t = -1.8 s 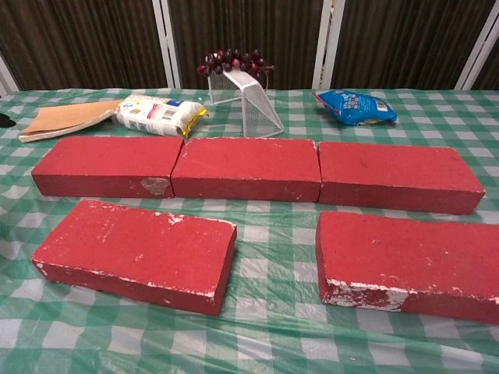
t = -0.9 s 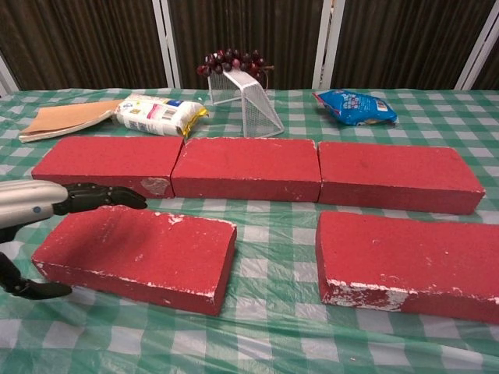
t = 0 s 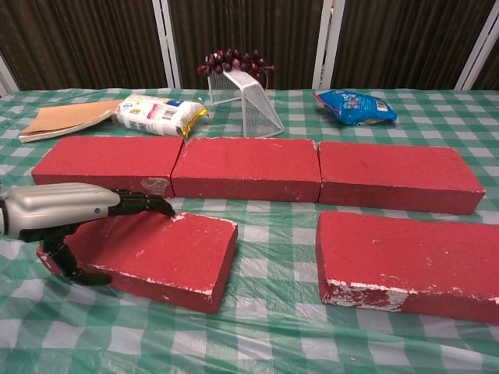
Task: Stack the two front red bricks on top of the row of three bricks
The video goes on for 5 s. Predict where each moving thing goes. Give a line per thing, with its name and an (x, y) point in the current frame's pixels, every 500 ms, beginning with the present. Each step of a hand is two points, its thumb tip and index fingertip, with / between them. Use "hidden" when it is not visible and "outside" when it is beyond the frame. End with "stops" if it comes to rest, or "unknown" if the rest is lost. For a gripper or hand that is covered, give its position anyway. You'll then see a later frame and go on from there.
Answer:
red brick with chipped edges: (140, 252) (139, 223) (144, 187) (168, 136) (181, 134) (181, 141) (176, 145) stops
left robot hand: (110, 280)/(175, 215) (113, 252)/(172, 180) (122, 216)/(175, 142) (155, 158)/(196, 97) (171, 153)/(208, 98) (170, 160)/(208, 106) (165, 164)/(203, 111) (163, 166)/(201, 115) (161, 167)/(203, 115) (94, 180)/(138, 113) (32, 199)/(78, 120)

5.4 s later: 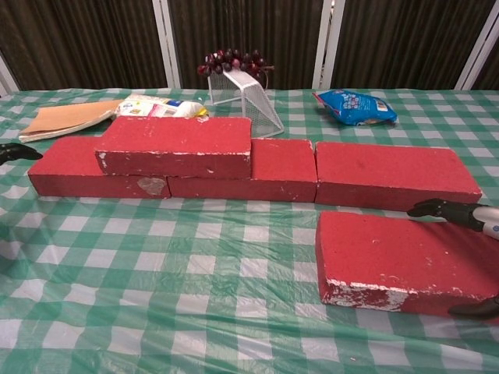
red brick with large white patch: (426, 266) (426, 269) (429, 251) (390, 146) (370, 128) (356, 135) (348, 145) (346, 147) (347, 149) stops
left robot hand: (0, 232)/(42, 157) (0, 236)/(41, 161) (0, 230)/(36, 155) (0, 225)/(29, 151) (0, 226)/(28, 152) (0, 228)/(28, 154) (0, 230)/(29, 156) stops
right robot hand: (449, 311)/(407, 213) (433, 301)/(402, 220) (438, 284)/(405, 202) (397, 168)/(377, 101) (374, 145)/(357, 89) (358, 149)/(342, 100) (348, 159)/(333, 111) (347, 161)/(331, 108) (348, 164)/(330, 104) (351, 167)/(330, 107) (352, 166)/(334, 107)

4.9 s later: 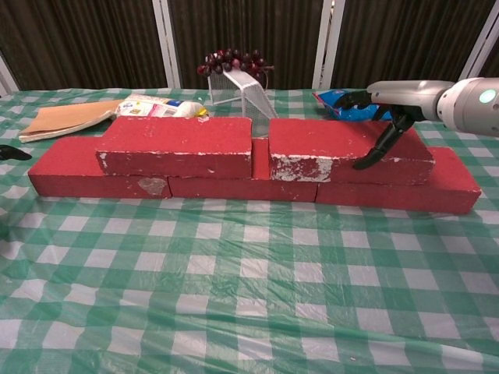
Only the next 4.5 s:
red brick with large white patch: (349, 151) (349, 151) (349, 151) (349, 151) (345, 151) (335, 150) (328, 150) stops
left robot hand: (0, 231)/(32, 157) (0, 230)/(31, 156) (0, 230)/(31, 156) (0, 232)/(33, 158) (0, 231)/(32, 157) (0, 231)/(30, 157) (0, 231)/(30, 157) (0, 227)/(29, 153) (0, 212)/(19, 138) (0, 195)/(6, 122)
right robot hand: (353, 167)/(333, 107) (370, 157)/(355, 95) (426, 161)/(409, 91) (458, 190)/(437, 118) (439, 195)/(417, 126) (428, 197)/(405, 128) (419, 199)/(398, 130) (427, 196)/(402, 128) (443, 190)/(414, 124) outside

